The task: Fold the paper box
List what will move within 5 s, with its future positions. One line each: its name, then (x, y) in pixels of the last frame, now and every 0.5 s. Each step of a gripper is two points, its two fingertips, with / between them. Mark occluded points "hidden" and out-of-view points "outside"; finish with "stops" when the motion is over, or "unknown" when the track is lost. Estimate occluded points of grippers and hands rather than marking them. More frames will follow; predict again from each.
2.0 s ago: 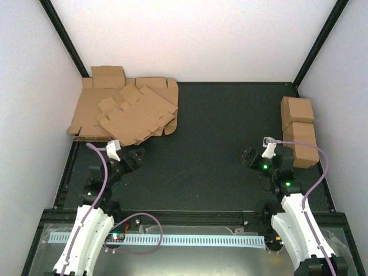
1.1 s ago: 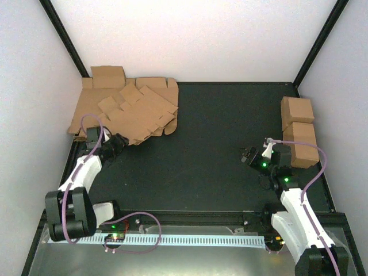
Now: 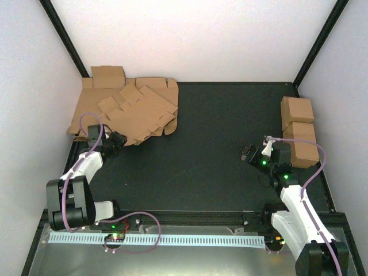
flat brown cardboard box blank: (139, 113) (139, 113) (139, 113) (139, 113) (139, 113) (139, 112) (140, 109) (138, 105) (125, 105) (167, 125) (207, 146)
robot's left gripper: (120, 146)/(125, 137) (120, 145)/(125, 137) (121, 143)/(125, 135) (120, 143)/(124, 135) (120, 144)/(124, 135) (122, 143)/(125, 135) (126, 135)/(126, 134) (124, 119)/(124, 119) (125, 121)/(125, 121) (166, 128)/(166, 128) (164, 160)/(166, 160)
robot's right gripper: (238, 147)/(252, 155) (238, 146)/(252, 154) (238, 146)/(252, 154) (238, 145)/(252, 154) (238, 145)/(252, 154) (238, 145)/(252, 154) (238, 144)/(252, 153) (238, 143)/(252, 151) (236, 139)/(250, 147) (237, 137)/(251, 145) (243, 140)/(260, 147)

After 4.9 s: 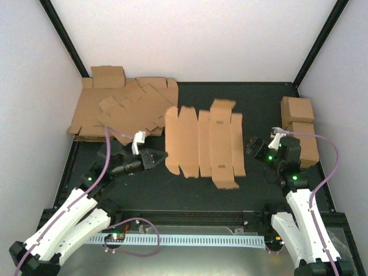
flat brown cardboard box blank: (206, 144) (214, 163) (220, 174) (218, 175) (217, 174) (216, 174) (216, 174) (215, 174) (215, 173) (208, 165) (200, 156)
robot's left gripper: (166, 154)/(167, 154) (152, 171)/(169, 169) (166, 176)/(181, 174) (175, 174)/(188, 170) (180, 174)/(190, 170) (175, 169)/(186, 166) (166, 179)/(179, 174) (170, 195)/(181, 187) (175, 192)/(182, 185) (176, 176)/(177, 176) (167, 169)/(167, 169)
robot's right gripper: (244, 138)/(260, 146) (241, 149)/(258, 157) (244, 159)/(261, 171) (238, 163)/(254, 174) (237, 163)/(253, 173) (236, 163)/(252, 173) (235, 163)/(251, 173) (234, 163)/(250, 173) (234, 163)/(250, 173) (233, 161)/(249, 170) (227, 158)/(240, 165)

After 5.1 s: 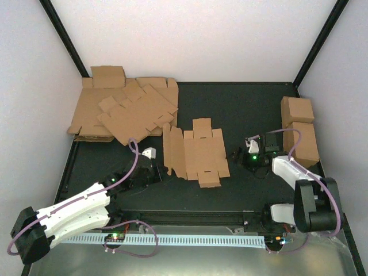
flat brown cardboard box blank: (197, 153) (196, 154) (197, 159) (196, 160) (197, 159) (197, 160) (198, 162) (199, 162) (200, 160) (196, 155) (195, 152)
robot's left gripper: (167, 169)/(167, 169) (165, 171)/(165, 171) (162, 176)/(162, 176) (161, 176)/(162, 176) (163, 177)/(163, 177) (155, 173)/(166, 170) (151, 175)/(164, 172) (163, 175)/(169, 172) (167, 169)/(169, 168) (166, 161)/(166, 161) (166, 158)/(166, 158)
robot's right gripper: (226, 157)/(238, 164) (219, 158)/(230, 164) (217, 160)/(224, 164) (217, 160)/(221, 163) (219, 161)/(220, 162) (220, 163)/(221, 164) (222, 165)/(223, 165) (222, 165)/(223, 166) (222, 164)/(223, 165) (224, 159)/(227, 160) (221, 159)/(222, 159)

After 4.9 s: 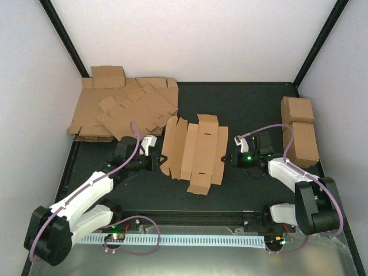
flat brown cardboard box blank: (195, 152) (191, 148) (186, 144) (183, 144) (185, 149) (185, 144) (185, 135) (183, 131) (177, 140) (175, 142) (174, 142)
robot's left gripper: (166, 158)/(166, 158) (153, 156)/(164, 159) (152, 142)/(166, 148) (154, 107)/(171, 125) (147, 112)/(161, 135) (129, 114)/(148, 133) (119, 128)/(141, 133) (126, 134)/(140, 135) (138, 133)/(145, 138) (141, 139)/(143, 140) (140, 140)/(141, 141)
robot's right gripper: (221, 159)/(222, 160) (219, 152)/(219, 152) (214, 155)/(215, 155) (215, 154)/(215, 153) (215, 155)/(215, 155) (215, 155)/(215, 154) (216, 150)/(216, 149) (220, 143)/(221, 142) (218, 154)/(218, 154) (217, 153)/(217, 152) (215, 151)/(216, 151)

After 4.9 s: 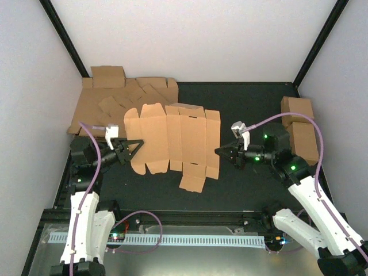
flat brown cardboard box blank: (174, 142) (174, 144) (183, 151) (188, 153) (194, 150) (194, 145) (192, 142) (189, 145) (188, 147) (184, 148) (184, 146)
robot's left gripper: (140, 140)/(142, 141) (141, 142)/(141, 142) (155, 151)/(155, 151) (163, 156)/(163, 156) (173, 155)/(173, 155) (170, 151)/(176, 155) (156, 143)/(171, 151) (154, 119)/(171, 139) (170, 109)/(184, 134) (173, 107)/(181, 121) (178, 114)/(179, 114)
robot's right gripper: (216, 151)/(216, 151) (212, 150)/(212, 150) (214, 157)/(214, 156) (215, 158)/(216, 157) (216, 154)/(217, 154) (223, 147)/(223, 147) (222, 152)/(223, 152) (217, 149)/(217, 149) (215, 153)/(215, 153) stops

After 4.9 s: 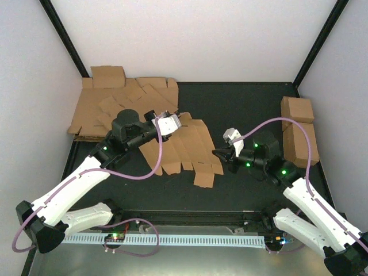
flat brown cardboard box blank: (183, 147) (189, 144) (192, 164) (195, 175) (198, 174) (199, 175) (199, 174) (200, 172) (200, 170) (201, 173) (201, 174)
robot's left gripper: (179, 114)/(179, 115) (171, 113)/(172, 113) (162, 141)/(163, 141) (161, 154)/(161, 154) (162, 159)/(162, 159) (163, 160)/(163, 160) (163, 157)/(163, 158) (164, 157)/(164, 157) (163, 156)/(164, 156) (159, 153)/(168, 160) (156, 144)/(173, 153)
robot's right gripper: (213, 152)/(214, 151) (216, 149)/(228, 137) (225, 146)/(243, 138) (219, 152)/(235, 148) (204, 131)/(219, 130) (198, 128)/(213, 135) (203, 128)/(216, 143) (209, 140)/(215, 160) (207, 134)/(211, 152) (209, 142)/(210, 145) (208, 140)/(212, 146)

